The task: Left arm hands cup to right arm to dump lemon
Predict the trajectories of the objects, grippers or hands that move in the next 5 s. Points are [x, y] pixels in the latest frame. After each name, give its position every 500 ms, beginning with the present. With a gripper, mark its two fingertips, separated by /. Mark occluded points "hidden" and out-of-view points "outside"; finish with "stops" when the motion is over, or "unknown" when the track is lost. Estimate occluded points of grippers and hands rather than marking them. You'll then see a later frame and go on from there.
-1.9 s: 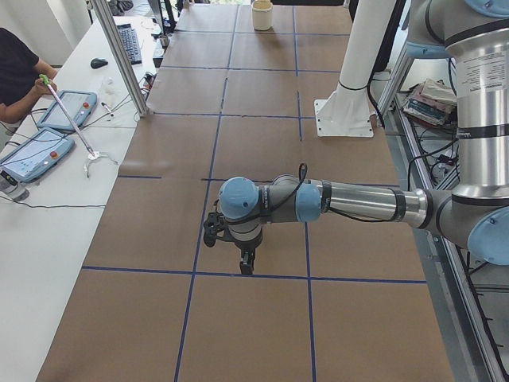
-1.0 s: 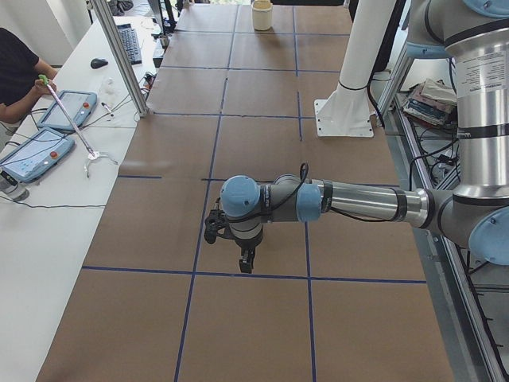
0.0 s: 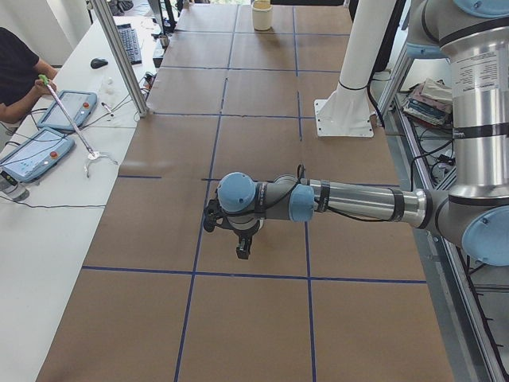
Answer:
white mug: [252, 219] [252, 219] [251, 217] [247, 212] [244, 207] [240, 190] [236, 144] [236, 109] [242, 92] [247, 75] [251, 70]
robot's left gripper: [247, 252]/[253, 225] [242, 241]/[247, 216] [246, 236]/[249, 213] [248, 233]/[251, 214] [246, 220]/[246, 218] [232, 187]/[232, 186] [234, 129]/[234, 129] [241, 97]/[241, 96] [244, 83]/[244, 82] [250, 75]/[250, 75] [255, 72]/[254, 71]
robot's right gripper: [272, 5]/[270, 0] [272, 7]/[269, 2] [272, 8]/[269, 4] [272, 11]/[268, 7] [265, 18]/[260, 14] [251, 32]/[244, 28] [246, 52]/[238, 45] [250, 64]/[242, 54] [260, 70]/[250, 60] stops

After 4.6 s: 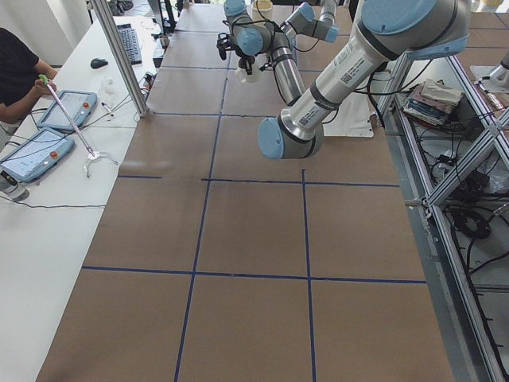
white mug: [248, 72] [251, 70] [255, 67] [256, 66] [257, 66] hidden hidden hidden hidden hidden hidden
robot's left gripper: [250, 75]/[250, 74] [255, 72]/[255, 71] [257, 69]/[257, 69] [258, 68]/[258, 67] [259, 70]/[257, 61] [257, 67]/[254, 50] [255, 74]/[252, 58] [254, 77]/[251, 61] stops
robot's right gripper: [261, 71]/[252, 61] [262, 72]/[253, 62] [263, 73]/[253, 62] [263, 73]/[253, 62] [262, 73]/[254, 63] [260, 63]/[253, 52] [253, 44]/[250, 35] [249, 26]/[247, 20] [251, 10]/[251, 7] outside/[258, 0] outside/[263, 0]

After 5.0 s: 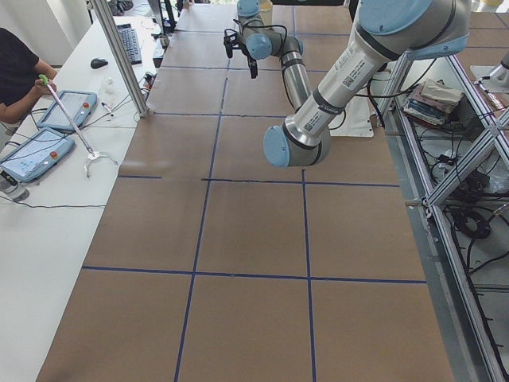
robot's left gripper: [254, 78]/[251, 62] [253, 78]/[250, 62] [254, 77]/[251, 61] [254, 77]/[251, 61] [254, 77]/[251, 61] [254, 78]/[251, 62] [253, 78]/[250, 62] [253, 79]/[249, 63] [247, 79]/[243, 62] [243, 79]/[239, 62] [238, 78]/[234, 61]
robot's right gripper: outside/[263, 0] outside/[261, 1] outside/[264, 1] outside/[268, 0] outside outside outside outside outside outside/[222, 13] [231, 33]/[232, 38]

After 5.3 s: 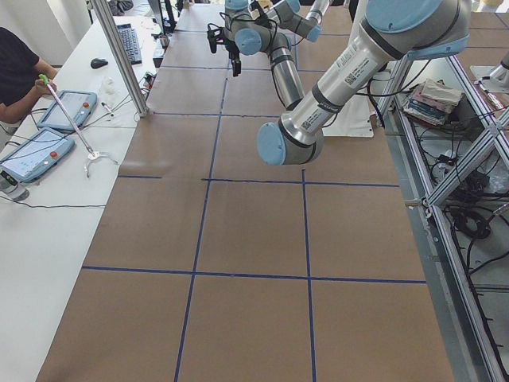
white mug: hidden hidden [246, 67] [245, 68] [244, 68] [244, 68] [245, 67] [245, 66] [241, 63] [235, 82] [231, 131]
robot's left gripper: [234, 75]/[230, 59] [231, 69]/[226, 53] [243, 71]/[238, 57] [247, 73]/[243, 60] [247, 72]/[244, 63] [250, 72]/[247, 64] [249, 68]/[248, 67] [249, 67]/[248, 66] [241, 62]/[241, 62] [238, 91]/[238, 90] [231, 134]/[231, 134]
robot's right gripper: [239, 51]/[238, 50] [249, 72]/[246, 64] [249, 78]/[245, 68] [249, 79]/[245, 68] [249, 78]/[245, 67] [249, 78]/[244, 67] [249, 78]/[245, 67] [252, 80]/[247, 68] [255, 82]/[250, 70] [251, 80]/[246, 68] [235, 65]/[230, 55]

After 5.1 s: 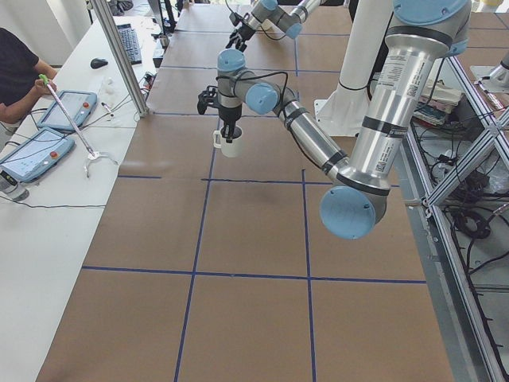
white mug: [230, 142] [236, 165] [242, 188] [245, 203] [244, 210] [244, 216] [244, 216] [244, 216] [244, 216] hidden hidden
robot's left gripper: [229, 144]/[230, 143] [228, 180]/[228, 180] [241, 199]/[241, 198] [245, 209]/[245, 208] [243, 216]/[243, 215] [241, 217]/[242, 208] [231, 207]/[235, 184] [232, 231]/[240, 206] [239, 254]/[245, 228] [242, 261]/[246, 233] [245, 264]/[248, 236]
robot's right gripper: [232, 59]/[228, 50] [232, 32]/[229, 25] [244, 22]/[242, 14] [251, 19]/[249, 12] [251, 18]/[249, 11] [251, 17]/[249, 11] [254, 14]/[253, 8] [260, 8]/[259, 2] [264, 5]/outside stops

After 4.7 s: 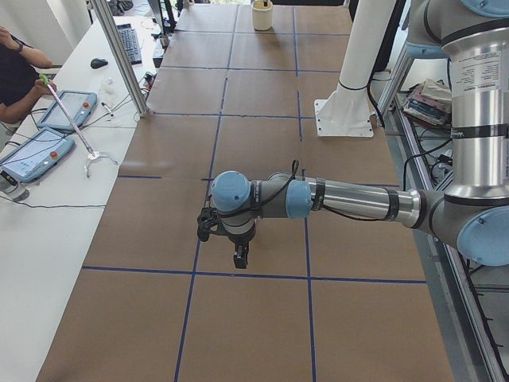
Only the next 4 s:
robot's left gripper: [244, 262]/[247, 234] [245, 264]/[248, 236] [240, 262]/[244, 234] [239, 260]/[243, 232] [239, 260]/[243, 232] [240, 263]/[244, 235] [240, 264]/[244, 236] [239, 265]/[243, 237] [238, 273]/[244, 245]

